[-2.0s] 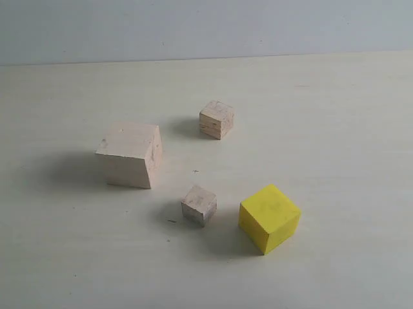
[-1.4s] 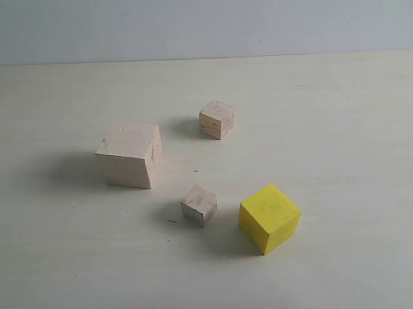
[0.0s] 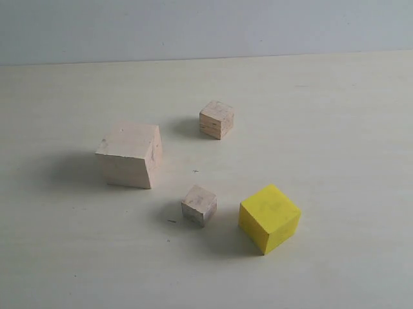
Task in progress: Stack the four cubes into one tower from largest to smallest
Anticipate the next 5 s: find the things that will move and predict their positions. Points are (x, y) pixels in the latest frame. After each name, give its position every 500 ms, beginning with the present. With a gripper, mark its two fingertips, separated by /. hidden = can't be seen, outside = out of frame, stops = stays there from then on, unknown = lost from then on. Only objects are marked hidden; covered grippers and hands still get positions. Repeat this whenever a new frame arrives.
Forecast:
large wooden cube: (130, 155) (130, 155) (130, 155) (130, 155) (130, 155) (130, 155) (130, 155) (130, 155) (137, 156) (145, 157) (154, 158)
robot's left gripper: outside outside outside (47, 108)/(48, 108) (68, 112)/(69, 113) (53, 92)/(53, 92) (49, 82)/(50, 82) (72, 104)/(82, 105) (81, 106)/(107, 104) (78, 129)/(103, 129) (97, 148)/(128, 150)
robot's right gripper: outside outside outside outside outside (354, 136)/(355, 136) (351, 116)/(351, 116) (353, 135)/(353, 135) (356, 153)/(357, 153) (357, 155)/(357, 155) (360, 167)/(360, 167)

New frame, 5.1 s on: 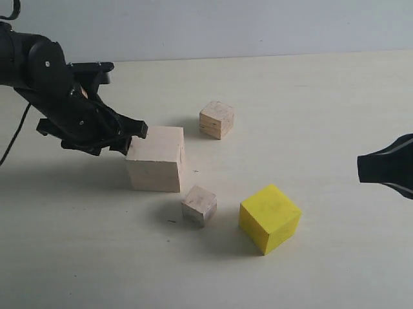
large wooden cube: (156, 158) (169, 158) (177, 158) (178, 158) (181, 158) (185, 157) (188, 153) stops
robot's left gripper: (102, 149)/(133, 151) (127, 150)/(157, 148) (99, 171)/(129, 174) (128, 168)/(152, 181) (146, 164)/(168, 177) (158, 160)/(181, 174) (161, 153)/(186, 164) (164, 151)/(189, 161) (164, 154)/(189, 165) (152, 148)/(177, 160) (114, 134)/(145, 143)
robot's right gripper: (359, 169)/(359, 169) (358, 171)/(359, 171) (359, 176)/(359, 176) (359, 179)/(359, 179) (359, 180)/(359, 180) (360, 185)/(360, 185) (360, 187)/(361, 187) (360, 190)/(360, 190) (360, 191)/(360, 191) (362, 198)/(363, 198) (357, 189)/(358, 189)

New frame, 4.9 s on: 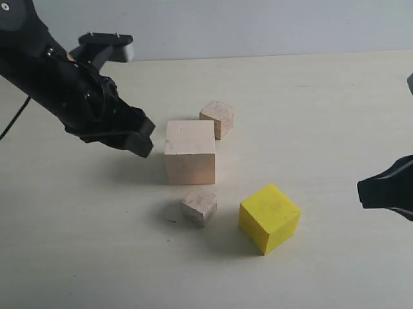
yellow cube: (270, 218) (270, 218) (270, 218) (270, 218) (270, 218) (270, 218) (270, 218) (270, 218) (277, 223) (275, 172) (238, 140)
robot's left gripper: (121, 142)/(151, 152) (92, 117)/(93, 118) outside outside outside outside outside outside outside outside outside
robot's right gripper: (360, 194)/(360, 194) (318, 181)/(346, 169) (271, 175)/(310, 158) (244, 191)/(277, 172) (248, 173)/(283, 156) (247, 189)/(287, 165) (244, 207)/(281, 184) (249, 220)/(285, 197) (258, 228)/(293, 206) (256, 181)/(292, 159) (198, 73)/(243, 62)

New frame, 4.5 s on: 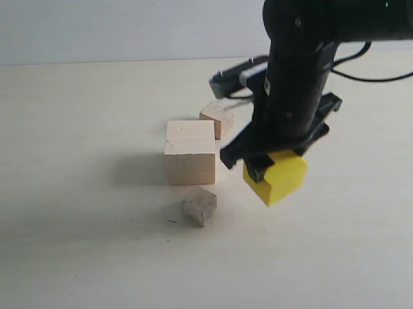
yellow cube: (275, 172) (238, 140) (201, 108) (200, 94) (196, 92) (188, 100) (191, 105) (212, 96) (204, 111) (199, 115) (195, 117)
robot's right gripper: (256, 181)/(292, 159) (198, 73)/(243, 62) (177, 95)/(219, 88) (204, 86)/(231, 62) (183, 89)/(220, 80) (163, 95)/(206, 91) (164, 102)/(207, 101) (190, 91)/(234, 92) (182, 105)/(225, 109) (177, 112)/(220, 117) (174, 111)/(216, 116)

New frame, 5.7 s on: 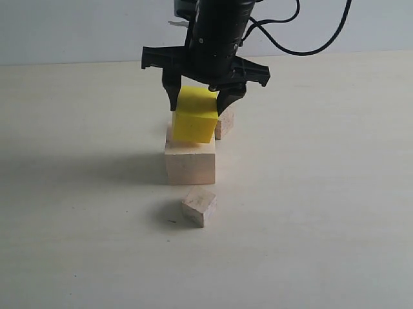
yellow cube: (195, 114) (195, 114) (196, 120) (192, 121) (196, 119) (195, 121) (193, 123) stops
robot's right gripper: (174, 107)/(215, 113) (174, 107)/(215, 113) (174, 113)/(215, 118) (171, 114)/(212, 119) (175, 113)/(216, 118) (172, 112)/(219, 118) (166, 114)/(214, 122) (164, 115)/(212, 124) (162, 115)/(211, 125) (169, 104)/(219, 112) (188, 73)/(239, 78)

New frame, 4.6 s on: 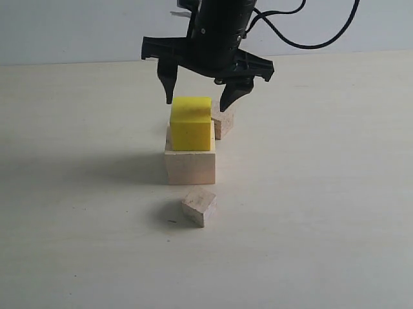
medium plywood cube: (216, 119) (216, 119) (216, 119) (216, 119) (216, 119) (216, 119) (216, 119) (228, 114) (243, 108) (262, 120) (282, 146)
robot's right gripper: (170, 101)/(220, 109) (205, 65)/(255, 69) (260, 58)/(295, 50) (223, 75)/(248, 64) (207, 91)/(232, 79) (205, 111)/(228, 99) (208, 117)/(230, 104) (220, 117)/(238, 107) (232, 112)/(252, 103) (257, 114)/(283, 108) (273, 148)/(304, 148)

